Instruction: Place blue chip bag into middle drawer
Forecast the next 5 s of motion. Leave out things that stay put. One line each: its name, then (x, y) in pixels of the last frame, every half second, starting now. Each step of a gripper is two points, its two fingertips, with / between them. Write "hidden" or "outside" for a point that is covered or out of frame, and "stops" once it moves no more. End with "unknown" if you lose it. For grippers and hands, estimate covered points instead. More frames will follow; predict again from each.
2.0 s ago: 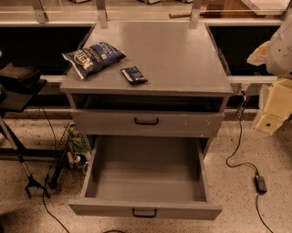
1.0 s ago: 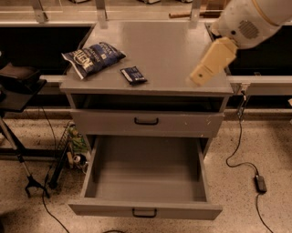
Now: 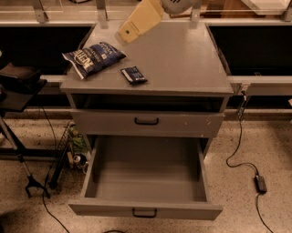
blue chip bag: (94, 60) (94, 60) (94, 60) (94, 60) (94, 60) (94, 60) (94, 60) (93, 57) (93, 55) (94, 53) (105, 51)
robot gripper with yellow fingers: (120, 40)/(130, 35) (102, 47)/(112, 42) (81, 61)/(90, 52) (77, 71)/(83, 58) (74, 73)/(80, 58) (69, 66)/(79, 53) (65, 63)/(78, 48) (68, 63)/(84, 47) (73, 62)/(86, 49) (81, 61)/(88, 52) (95, 57)/(99, 50)

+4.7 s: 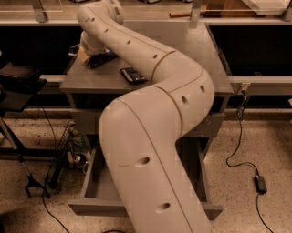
blue chip bag: (94, 53) (111, 50) (127, 46) (147, 47) (173, 56) (186, 70) (179, 70) (163, 104) (147, 139) (134, 160) (127, 172)
robot gripper with yellow fingers: (83, 60)/(88, 53) (100, 56)/(105, 49) (117, 52)/(122, 45) (137, 52)/(141, 46) (162, 63)/(166, 55) (176, 78)/(179, 69) (169, 78)/(173, 68) (154, 111)/(158, 102) (140, 145)/(143, 136) (127, 165)/(131, 157) (119, 176)/(123, 169)

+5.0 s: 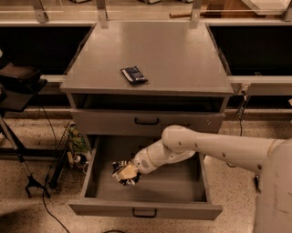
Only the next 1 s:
blue chip bag: (127, 172) (124, 178) (123, 182)
robot gripper with yellow fingers: (119, 176)/(123, 169) (116, 181)/(120, 174) (114, 183)/(118, 176)

